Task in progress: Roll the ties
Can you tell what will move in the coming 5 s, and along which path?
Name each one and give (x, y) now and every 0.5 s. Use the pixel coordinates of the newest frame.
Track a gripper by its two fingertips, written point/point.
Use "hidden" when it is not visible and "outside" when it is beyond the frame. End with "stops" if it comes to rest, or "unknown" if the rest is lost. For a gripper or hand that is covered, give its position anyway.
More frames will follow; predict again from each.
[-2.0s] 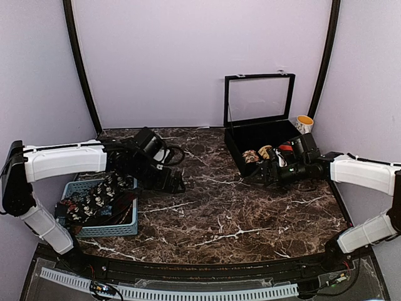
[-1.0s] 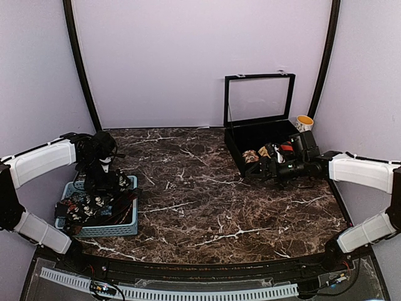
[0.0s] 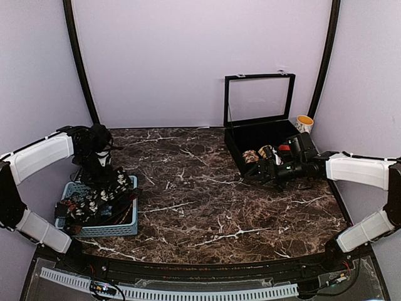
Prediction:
black tie with white flowers: (101, 194) (114, 128) (157, 69) (207, 97) (200, 175) (201, 199) (204, 199) (204, 199) (199, 197) (191, 192) (182, 186)
left gripper: (106, 182)/(110, 181) (116, 112)/(118, 108) (153, 65)/(153, 61) (203, 89)/(203, 85) (192, 163)/(194, 160) (188, 181)/(194, 178) (210, 201)/(220, 198) (245, 230)/(253, 225) (237, 212)/(241, 208) (205, 170)/(207, 167) (173, 129)/(173, 126)
right gripper: (244, 178)/(250, 169) (243, 174)/(249, 166) (243, 171)/(250, 163) (245, 172)/(251, 163) (247, 175)/(254, 166) (252, 175)/(259, 165) (260, 175)/(268, 165) (264, 177)/(273, 167) (252, 178)/(261, 171) (223, 179)/(233, 177) (195, 180)/(205, 183)

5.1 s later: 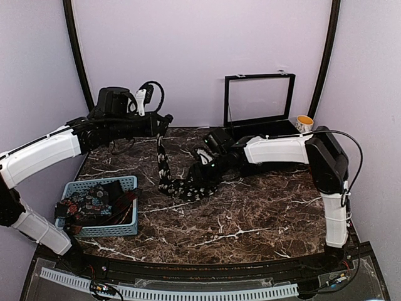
black tie with white flowers: (180, 186) (180, 186) (190, 189) (190, 189) (192, 191) (210, 196) (234, 195) (238, 195) (238, 196) (239, 198) (246, 208)
left gripper: (169, 123)/(169, 120) (162, 122)/(162, 119) (168, 122)/(168, 119) (172, 128)/(172, 125) (173, 131)/(173, 128) (173, 135)/(173, 131) (165, 152)/(166, 148) (174, 166)/(181, 159) (211, 185)/(223, 179) (230, 201)/(240, 197) (234, 212)/(240, 208)
right gripper: (191, 181)/(200, 184) (202, 189)/(210, 193) (241, 215)/(249, 217) (232, 198)/(243, 200) (213, 202)/(220, 204) (252, 213)/(257, 216) (284, 205)/(290, 208) (281, 199)/(292, 204) (278, 207)/(287, 212) (284, 210)/(292, 215) (295, 190)/(306, 197)

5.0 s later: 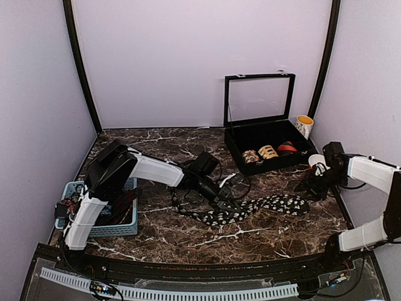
black tie with white flowers: (247, 208) (235, 199) (230, 196) (230, 198) (232, 200) (252, 204) (266, 200) (266, 200) (266, 200) (265, 200) (262, 199)
left gripper: (235, 213)/(241, 209) (222, 202)/(228, 199) (216, 198)/(222, 195) (215, 199)/(221, 196) (214, 200)/(220, 197) (206, 191)/(216, 190) (176, 160)/(182, 156) (178, 174)/(187, 172) (175, 182)/(187, 181) (169, 179)/(178, 178) (170, 172)/(172, 169)
right gripper: (296, 190)/(306, 198) (282, 184)/(294, 190) (279, 184)/(290, 189) (288, 190)/(295, 194) (298, 196)/(302, 198) (318, 197)/(323, 201) (327, 177)/(342, 197) (309, 166)/(315, 178) (256, 183)/(267, 185) (241, 194)/(252, 196) (240, 200)/(250, 204)

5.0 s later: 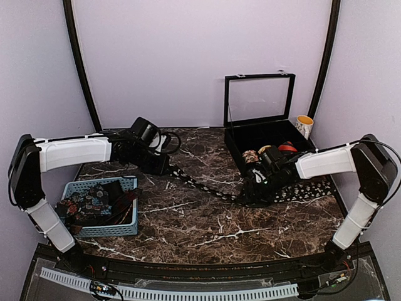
black tie with white flowers: (262, 199) (259, 197) (257, 196) (267, 199) (279, 201) stops
left gripper: (170, 171)/(171, 168) (165, 175)/(170, 168) (165, 167)/(170, 157) (167, 167)/(173, 157) (172, 177)/(180, 169) (182, 191)/(187, 185) (185, 194)/(189, 189) (184, 189)/(186, 186) (185, 188)/(187, 185) (205, 198)/(207, 195) (212, 205)/(216, 200)
right gripper: (240, 200)/(249, 204) (262, 189)/(274, 193) (271, 186)/(284, 191) (285, 185)/(298, 192) (295, 182)/(309, 190) (273, 183)/(286, 189) (253, 185)/(266, 190) (228, 188)/(239, 192) (207, 194)/(216, 197) (216, 190)/(228, 194) (224, 188)/(236, 193)

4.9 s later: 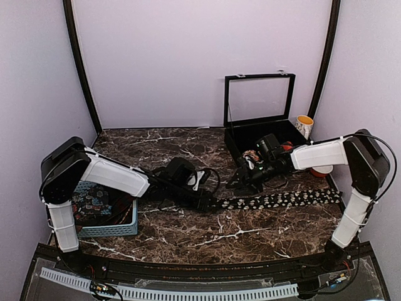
black tie with white flowers: (278, 200) (278, 200) (278, 200) (278, 200) (278, 200) (278, 200) (279, 203) (281, 214) stops
left gripper: (215, 208)/(217, 204) (200, 192)/(209, 185) (185, 210)/(198, 201) (194, 212)/(205, 205) (199, 212)/(207, 205) (200, 212)/(207, 206) (199, 215)/(206, 209) (197, 223)/(203, 217) (199, 227)/(204, 221) stops
right gripper: (227, 186)/(239, 191) (214, 195)/(224, 198) (210, 200)/(219, 203) (215, 199)/(224, 201) (246, 186)/(258, 189) (288, 183)/(302, 188) (293, 187)/(307, 192) (289, 194)/(303, 200) (254, 191)/(267, 197) (219, 198)/(231, 203) (209, 205)/(220, 209)

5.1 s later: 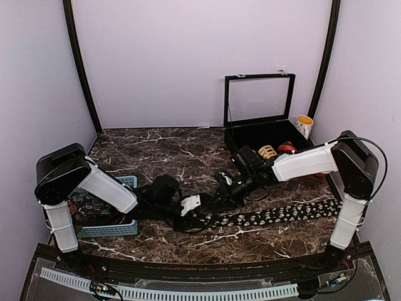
left gripper: (200, 228)/(206, 222) (197, 230)/(203, 223) (202, 228)/(208, 221) (210, 226)/(215, 220) (213, 226)/(219, 219) (205, 229)/(214, 221) (196, 233)/(206, 223) (200, 233)/(209, 223) (206, 232)/(213, 222) stops
right gripper: (209, 206)/(219, 210) (209, 218)/(217, 221) (210, 220)/(217, 222) (213, 219)/(219, 221) (216, 215)/(224, 218) (215, 216)/(222, 218) (212, 219)/(219, 221) (211, 219)/(218, 221) (212, 220)/(218, 222) (217, 221)/(223, 223) (220, 223)/(226, 225)

